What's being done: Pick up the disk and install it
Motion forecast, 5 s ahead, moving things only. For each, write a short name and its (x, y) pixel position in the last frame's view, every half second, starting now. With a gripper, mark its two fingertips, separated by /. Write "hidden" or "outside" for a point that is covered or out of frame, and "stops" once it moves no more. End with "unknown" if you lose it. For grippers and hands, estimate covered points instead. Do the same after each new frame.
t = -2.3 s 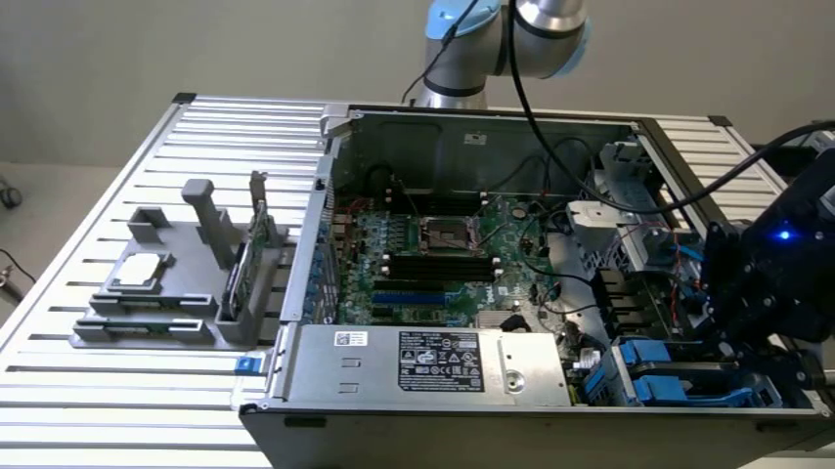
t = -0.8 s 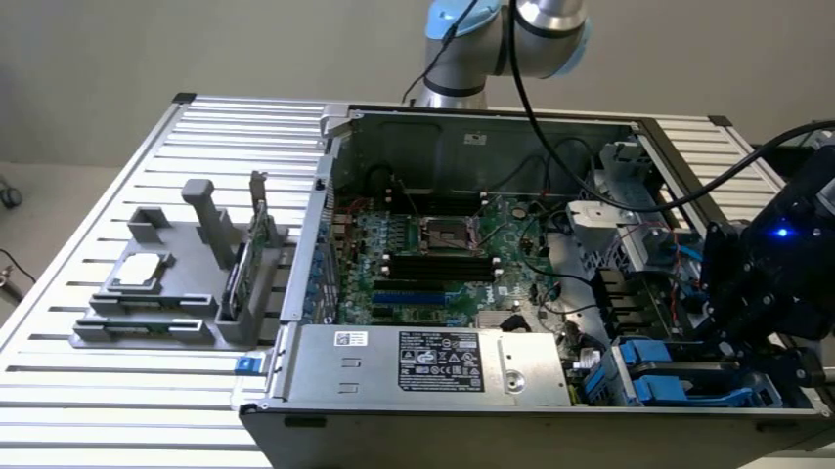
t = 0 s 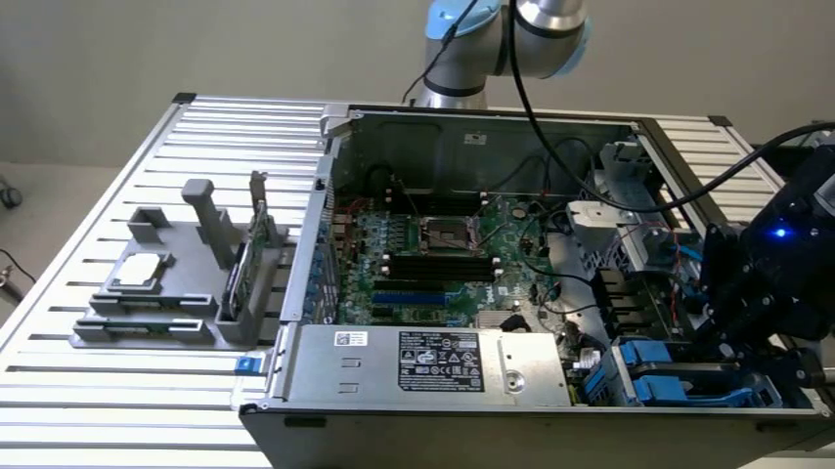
gripper: (706, 359)/(702, 350) (705, 359)/(701, 351) (706, 360)/(701, 351) (707, 362)/(701, 349) (717, 369)/(700, 335) (726, 365)/(706, 327) (735, 358)/(714, 318) (729, 353)/(708, 313) (702, 352)/(682, 313) (685, 350)/(666, 311) (684, 350)/(666, 310)

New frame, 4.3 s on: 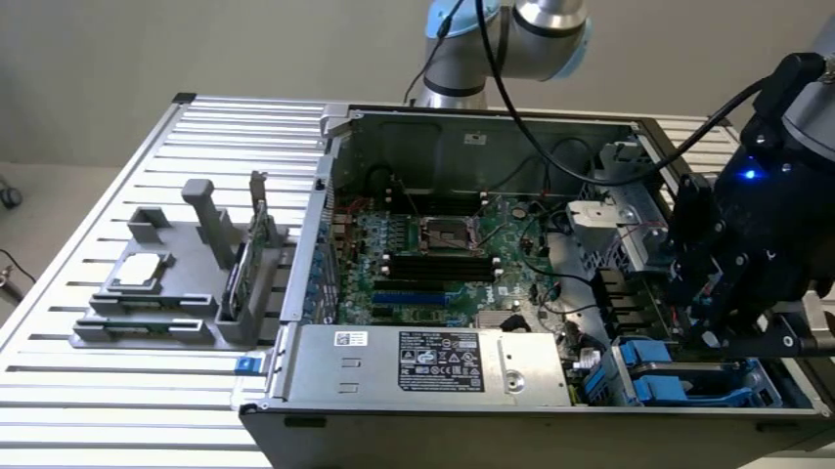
gripper: (690, 352)/(671, 312) (684, 350)/(666, 310) (684, 350)/(666, 310) (684, 348)/(665, 309) (685, 344)/(667, 306) (689, 341)/(671, 303) (693, 337)/(675, 299) (697, 335)/(679, 297) stops

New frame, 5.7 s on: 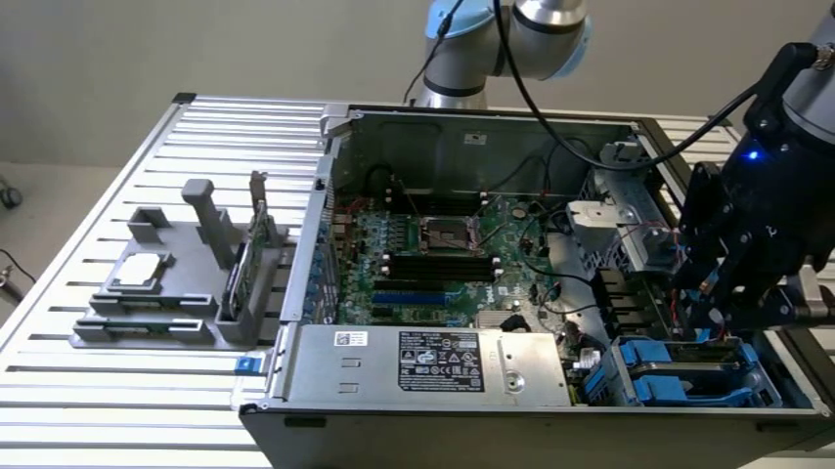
gripper: (698, 331)/(682, 295) (698, 331)/(682, 295) (698, 332)/(683, 297) (699, 333)/(683, 298) (698, 333)/(683, 298) (698, 333)/(682, 299) (693, 325)/(684, 306) (692, 323)/(685, 309) (690, 319)/(687, 313) stops

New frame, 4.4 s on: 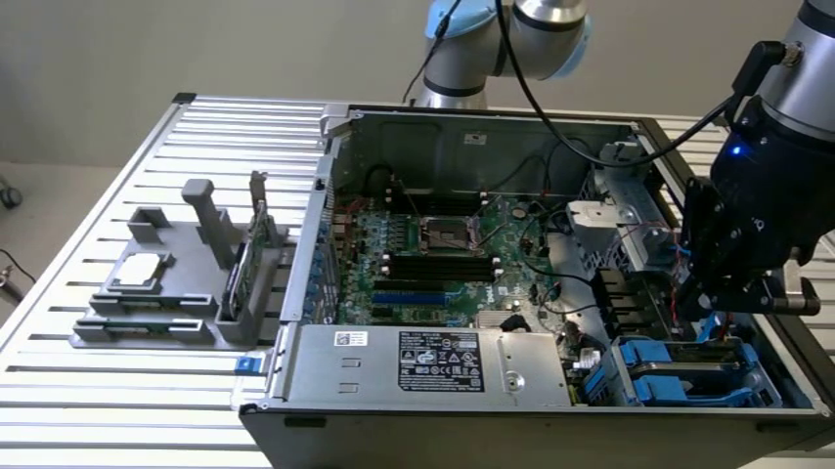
gripper: (689, 320)/(686, 313) (689, 321)/(686, 315) (690, 326)/(687, 319) (691, 330)/(688, 324) (689, 333)/(686, 327) (687, 335)/(685, 329) stops

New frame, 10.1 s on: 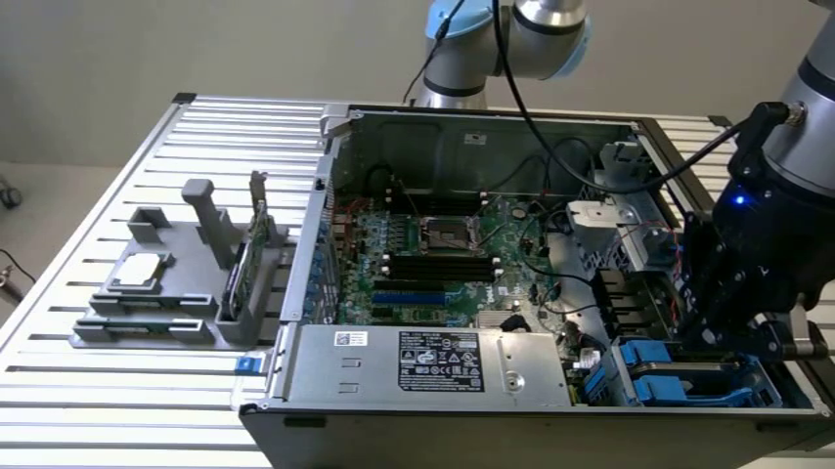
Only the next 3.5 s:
gripper: (692, 350)/(689, 344) (692, 352)/(689, 345) (691, 353)/(688, 346) (691, 354)/(688, 347) (696, 357)/(687, 339) (694, 357)/(683, 335) (682, 356)/(671, 334) (674, 355)/(663, 333)

